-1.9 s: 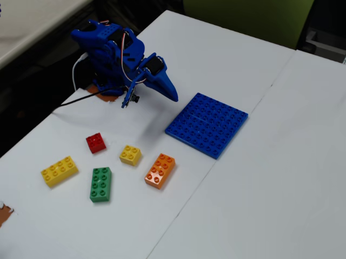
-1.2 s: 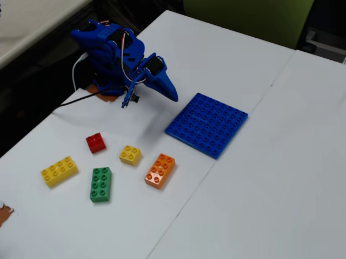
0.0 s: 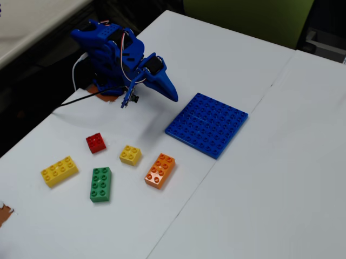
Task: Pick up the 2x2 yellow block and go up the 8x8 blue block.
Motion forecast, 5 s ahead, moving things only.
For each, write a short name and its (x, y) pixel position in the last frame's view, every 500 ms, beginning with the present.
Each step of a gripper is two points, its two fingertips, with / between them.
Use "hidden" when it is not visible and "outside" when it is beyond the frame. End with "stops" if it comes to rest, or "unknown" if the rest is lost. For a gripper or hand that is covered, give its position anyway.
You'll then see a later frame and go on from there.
blue gripper: (176, 101)/(177, 100) (172, 101)/(174, 100) (163, 96)/(166, 93) (146, 107)/(151, 102) (133, 127)/(139, 122) (126, 144)/(136, 135) (123, 156)/(136, 142) (122, 160)/(135, 144) (122, 162)/(135, 146) (123, 165)/(136, 148) (124, 166)/(136, 150)

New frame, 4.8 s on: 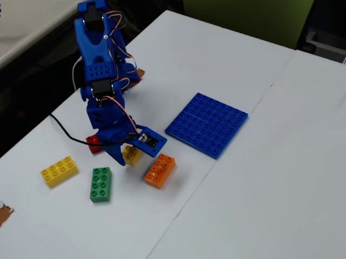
yellow 2x2 block: (131, 155) (130, 157) (134, 153) (145, 138) (166, 113) (184, 105) (200, 102) (208, 102) stops
blue gripper: (124, 166)/(136, 149) (124, 165)/(135, 151) (128, 160)/(138, 148) (138, 145)/(150, 133) (158, 121)/(173, 109) (176, 113)/(190, 100) (193, 109)/(205, 97) (202, 109)/(212, 96) stops

